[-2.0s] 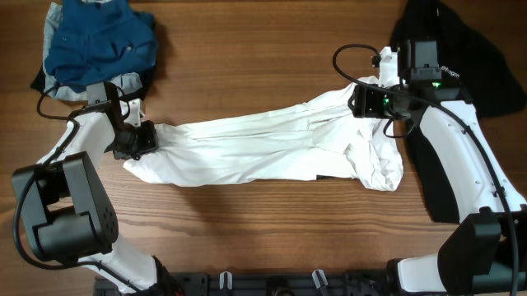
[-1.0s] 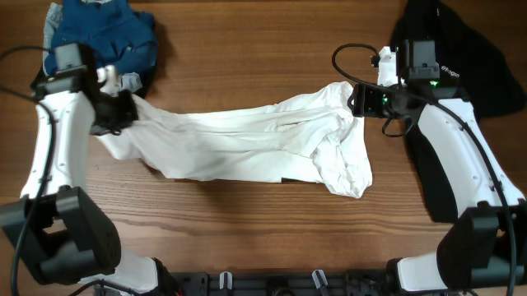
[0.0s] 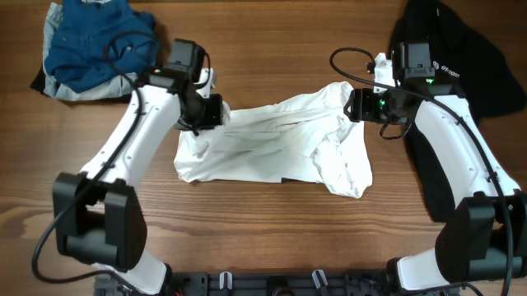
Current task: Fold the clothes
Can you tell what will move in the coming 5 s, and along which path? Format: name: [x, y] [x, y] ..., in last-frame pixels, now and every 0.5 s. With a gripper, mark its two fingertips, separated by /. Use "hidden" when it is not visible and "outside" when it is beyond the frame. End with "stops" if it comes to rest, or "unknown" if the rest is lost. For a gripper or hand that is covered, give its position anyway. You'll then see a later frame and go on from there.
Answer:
robot's left gripper: [215, 122]/[215, 122] [235, 127]/[235, 127] [223, 128]/[255, 126] [206, 147]/[233, 146] [237, 148]/[260, 148] [267, 146]/[289, 149] [269, 140]/[295, 144] [244, 154]/[270, 157] [282, 160]/[306, 166] [270, 125]/[298, 130] [199, 106]/[234, 104]
robot's right gripper: [346, 110]/[372, 111] [346, 110]/[372, 111] [346, 110]/[372, 111] [346, 110]/[372, 111] [346, 107]/[372, 109] [346, 107]/[372, 108] [346, 107]/[372, 108] [346, 107]/[372, 108] [346, 107]/[372, 108] [344, 110]/[371, 111] [348, 129]/[379, 138]

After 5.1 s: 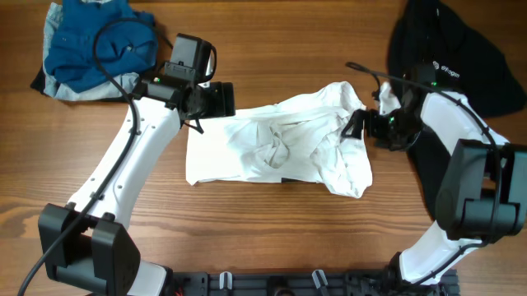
white t-shirt with black print: [286, 141] [281, 142] [293, 140] [301, 137] [274, 139] [269, 139] [266, 140] [266, 143] [266, 143] [261, 142] [253, 140]
robot's left gripper: [195, 106]/[231, 102] [193, 106]/[229, 103] [189, 107]/[226, 104] [171, 106]/[208, 100] [167, 107]/[205, 100] [156, 105]/[194, 96] [155, 107]/[194, 98] [145, 112]/[184, 101] stops
robot's right gripper: [343, 136]/[372, 145] [320, 140]/[340, 145] [346, 141]/[346, 141] [348, 113]/[348, 113] [239, 149]/[258, 142] [277, 140]/[299, 134] [262, 178]/[278, 168] [244, 181]/[264, 166] [280, 132]/[301, 127] [272, 108]/[272, 108] [256, 109]/[256, 109]

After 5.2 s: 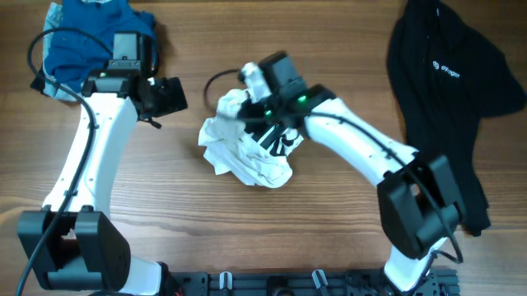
white t-shirt with black print: [249, 140] [245, 138] [245, 138] [247, 137] [250, 135] [252, 133] [246, 124] [203, 85] [161, 47] [90, 24] [86, 33]
robot's left gripper: [139, 112]/[178, 100] [108, 118]/[146, 100] [138, 122]/[173, 108] [219, 152]/[253, 145] [219, 170]/[253, 152] [231, 158]/[247, 149] [227, 138]/[229, 138] [195, 90]/[196, 89] [169, 44]/[170, 44] [93, 14]/[94, 13] [99, 41]/[100, 38]
robot's right gripper: [238, 117]/[238, 117] [202, 158]/[217, 142] [270, 123]/[294, 114] [289, 105]/[316, 101] [289, 104]/[316, 100] [290, 102]/[317, 98] [316, 84]/[344, 85] [332, 79]/[360, 83] stops

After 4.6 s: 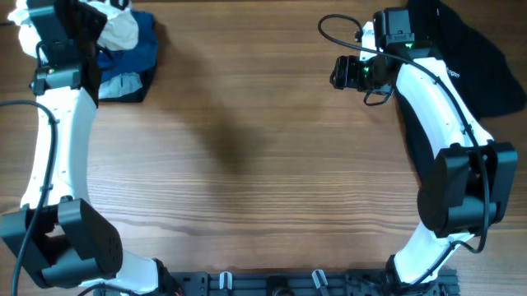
white t-shirt with black print: [74, 21] [89, 36] [100, 46] [102, 46] [102, 49] [102, 52] stops
robot's left gripper: [80, 10]/[81, 8] [95, 65]/[102, 48] [84, 89]/[109, 59] [64, 52]/[105, 32] [91, 51]/[129, 45] [78, 41]/[121, 36] [71, 77]/[118, 61] stops
robot's right gripper: [332, 79]/[360, 83] [332, 81]/[360, 85] [332, 78]/[360, 82] [332, 79]/[360, 82] [332, 80]/[360, 83] [330, 78]/[362, 81] [345, 43]/[389, 37] [395, 72]/[456, 61] [386, 77]/[443, 68] [375, 109]/[427, 98] [367, 143]/[415, 133]

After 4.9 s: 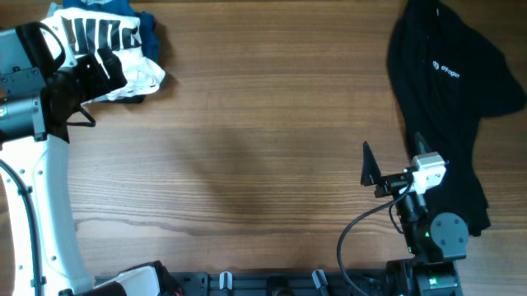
robot's left gripper: [73, 77]/[119, 61] [73, 77]/[119, 61] [73, 77]/[119, 61] [73, 77]/[119, 61] [62, 71]/[111, 56] [97, 111]/[146, 106] [124, 143]/[170, 143] [128, 152]/[173, 152] [133, 157]/[177, 156] stops
robot's right gripper: [367, 143]/[415, 133] [367, 147]/[415, 137] [361, 156]/[405, 147] stops

